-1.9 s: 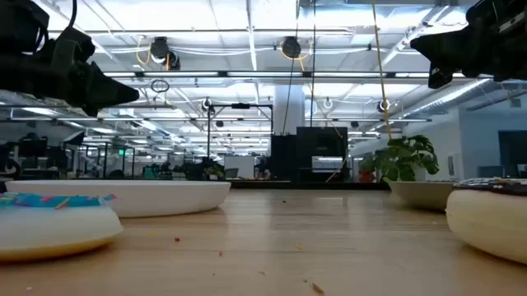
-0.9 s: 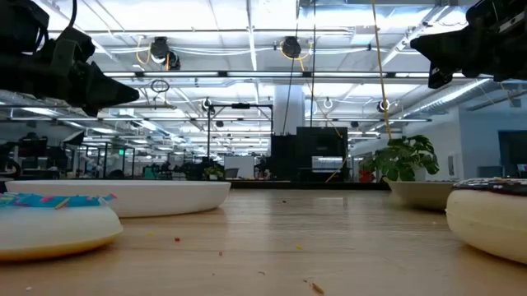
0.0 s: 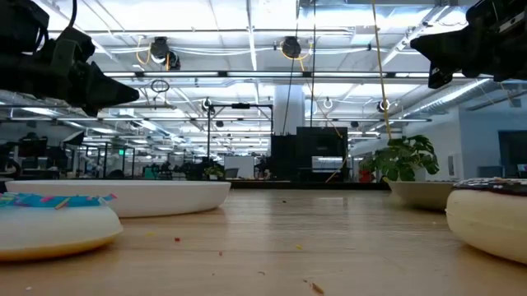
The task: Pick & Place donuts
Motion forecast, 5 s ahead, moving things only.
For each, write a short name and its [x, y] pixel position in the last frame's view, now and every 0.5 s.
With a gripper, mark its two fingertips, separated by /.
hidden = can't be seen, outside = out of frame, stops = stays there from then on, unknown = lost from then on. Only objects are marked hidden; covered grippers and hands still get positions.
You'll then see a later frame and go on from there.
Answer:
robot's left gripper: [141, 95]/[140, 94] [141, 95]/[140, 94] [141, 95]/[140, 94] [141, 95]/[140, 94] [141, 95]/[140, 94] [141, 95]/[140, 94] [141, 95]/[140, 94] [141, 95]/[140, 94] [141, 95]/[140, 94] [141, 94]/[141, 92] [136, 51]/[134, 48]

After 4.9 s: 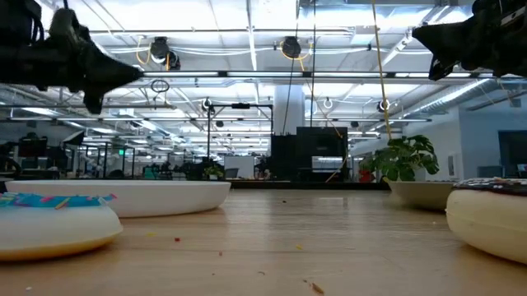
robot's left gripper: [141, 72]/[140, 69] [128, 67]/[128, 66] [52, 95]/[51, 93] outside outside outside outside outside outside outside [76, 72]/[52, 40]

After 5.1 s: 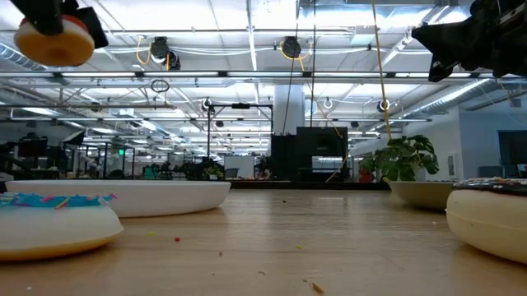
red-frosted donut: [54, 41] [49, 39] [51, 40] [87, 60] [131, 84] [167, 111] [170, 118] [167, 118] [158, 139] [161, 153] [149, 178]
robot's left gripper: [83, 61]/[59, 29] [77, 60]/[54, 28] [78, 60]/[57, 29] [120, 76]/[113, 53] [183, 82]/[181, 70] [179, 124]/[177, 119] [186, 133]/[181, 127] [179, 132]/[174, 127] [172, 152]/[165, 150] [173, 165]/[167, 164] [161, 189]/[155, 191]

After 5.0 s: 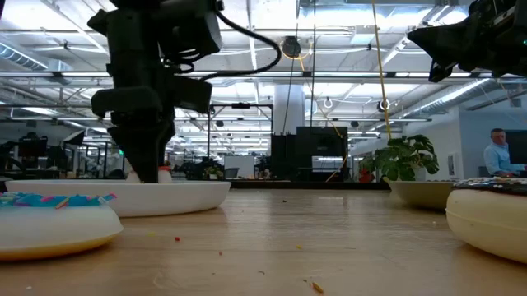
robot's left gripper: [161, 189]/[155, 191] [161, 205]/[155, 207] [158, 198]/[147, 202] [171, 132]/[160, 118] [137, 92]/[136, 91] [104, 82]/[104, 82] outside outside outside outside outside

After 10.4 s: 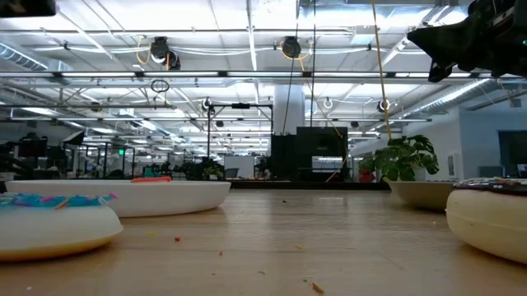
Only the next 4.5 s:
white-frosted donut: hidden [2, 29] [37, 47] [94, 94] [101, 137] [94, 150] [91, 174] [82, 188] stops
robot's left gripper: outside outside [30, 56]/outside [137, 101]/[127, 96] [110, 152]/[94, 148] [114, 159]/[99, 157] [104, 197]/[84, 201] [97, 204]/[74, 209] [109, 184]/[65, 187] [144, 69]/[121, 38]

